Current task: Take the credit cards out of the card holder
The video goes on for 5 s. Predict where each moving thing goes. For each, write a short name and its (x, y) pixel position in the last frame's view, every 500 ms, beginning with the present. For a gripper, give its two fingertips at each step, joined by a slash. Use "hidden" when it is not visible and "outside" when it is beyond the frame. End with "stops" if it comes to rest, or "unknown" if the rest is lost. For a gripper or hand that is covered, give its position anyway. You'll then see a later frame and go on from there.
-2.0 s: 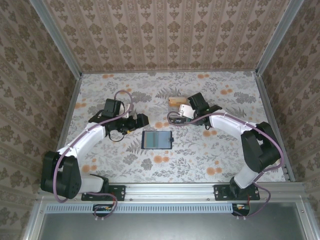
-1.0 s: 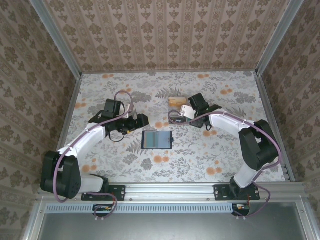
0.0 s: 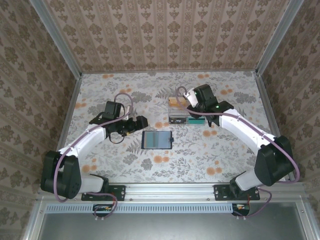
robot's left gripper: (135, 130)/(147, 125) (142, 136)/(146, 134) (143, 140)/(148, 137) (145, 141)/(149, 139) (148, 143)/(152, 140) (149, 139)/(157, 136) (156, 135)/(163, 132) (157, 136)/(165, 133) (149, 135)/(149, 135) (146, 139)/(146, 139) (147, 140)/(147, 140)
robot's right gripper: (190, 108)/(195, 105) (173, 126)/(175, 126) (168, 139)/(169, 138) (169, 141)/(170, 140) (168, 141)/(170, 141) (168, 141)/(170, 141) (170, 141)/(172, 140) (172, 135)/(174, 135) (161, 134)/(164, 134) (157, 140)/(159, 140) (156, 141)/(158, 142)

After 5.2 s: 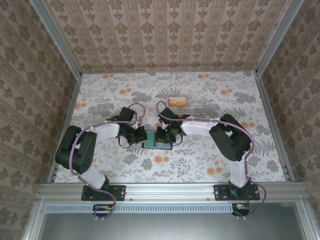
teal credit card: (151, 140) (154, 139) (154, 139) (153, 139) (159, 139) (168, 135) (177, 122) (192, 130) (195, 124) stops
robot's left gripper: (146, 140)/(147, 140) (147, 140)/(147, 140) (147, 140)/(147, 140) (147, 140)/(147, 140) (148, 140)/(148, 140) (148, 139)/(148, 139) (146, 134)/(153, 131) (142, 124)/(152, 120) (140, 126)/(151, 121) stops
robot's right gripper: (157, 142)/(157, 142) (160, 141)/(160, 141) (158, 139)/(161, 140) (159, 139)/(159, 139) (165, 139)/(165, 139) (171, 133)/(171, 133) (181, 125)/(182, 125) (196, 126)/(196, 126) (197, 119)/(197, 118) stops

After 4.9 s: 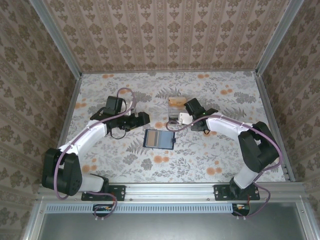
robot's left gripper: (139, 125)/(150, 121) (139, 125)/(149, 121) (138, 126)/(149, 121) (138, 126)/(150, 121) (137, 130)/(149, 124) (141, 135)/(143, 134) (144, 139)/(146, 138) (146, 140)/(148, 139) (149, 140)/(152, 139) (150, 138)/(155, 136) (156, 135)/(161, 133)
robot's right gripper: (197, 120)/(197, 120) (196, 121)/(197, 116) (197, 117)/(198, 112) (197, 117)/(199, 111) (189, 115)/(193, 112) (174, 133)/(174, 133) (171, 141)/(172, 141) (170, 141)/(171, 141) stops

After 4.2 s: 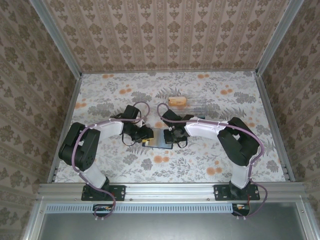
robot's left gripper: (149, 140)/(153, 138) (151, 137)/(156, 135) (161, 134)/(166, 133) (154, 131)/(158, 130) (147, 134)/(147, 134) (149, 137)/(149, 137) (149, 138)/(149, 137) (149, 137)/(149, 137) (148, 137)/(148, 137) (146, 137)/(148, 136) (147, 139)/(147, 139)
robot's right gripper: (169, 141)/(170, 141) (169, 141)/(170, 141) (172, 139)/(173, 139) (172, 137)/(174, 137) (160, 137)/(162, 137) (158, 139)/(160, 139) (158, 139)/(160, 140) (159, 139)/(160, 139) (163, 139)/(163, 139) (160, 137)/(161, 138) (159, 137)/(160, 138)

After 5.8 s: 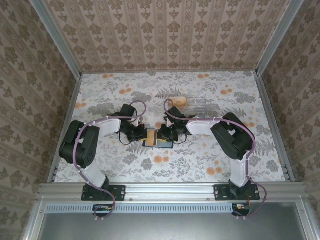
orange credit card: (152, 137) (152, 137) (152, 137) (152, 138) (153, 138) (153, 138) (156, 138) (163, 137) (171, 123) hidden hidden
robot's left gripper: (147, 139)/(147, 139) (147, 139)/(147, 139) (147, 139)/(147, 139) (147, 139)/(147, 139) (147, 139)/(147, 139) (147, 139)/(147, 139) (147, 139)/(147, 139) (147, 139)/(147, 139) (144, 131)/(151, 128) (137, 120)/(149, 115) (130, 119)/(142, 113)
robot's right gripper: (158, 139)/(159, 139) (158, 139)/(160, 139) (157, 138)/(159, 139) (158, 139)/(158, 139) (160, 139)/(161, 139) (158, 138)/(160, 139) (161, 139)/(161, 139) (167, 136)/(168, 137) (173, 125)/(174, 125) (183, 105)/(183, 104) (180, 102)/(180, 101)

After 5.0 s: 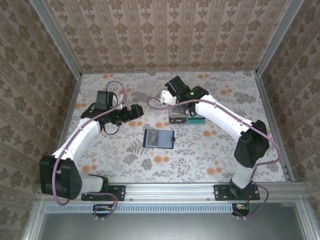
robot's right gripper: (180, 102)/(180, 102) (177, 100)/(177, 99) (178, 100)/(178, 99) (178, 97)/(178, 97) (180, 102)/(180, 101) (180, 105)/(180, 104) (179, 101)/(179, 101) (180, 101)/(180, 101) (179, 102)/(179, 101) (180, 98)/(181, 93) (180, 96)/(181, 89)

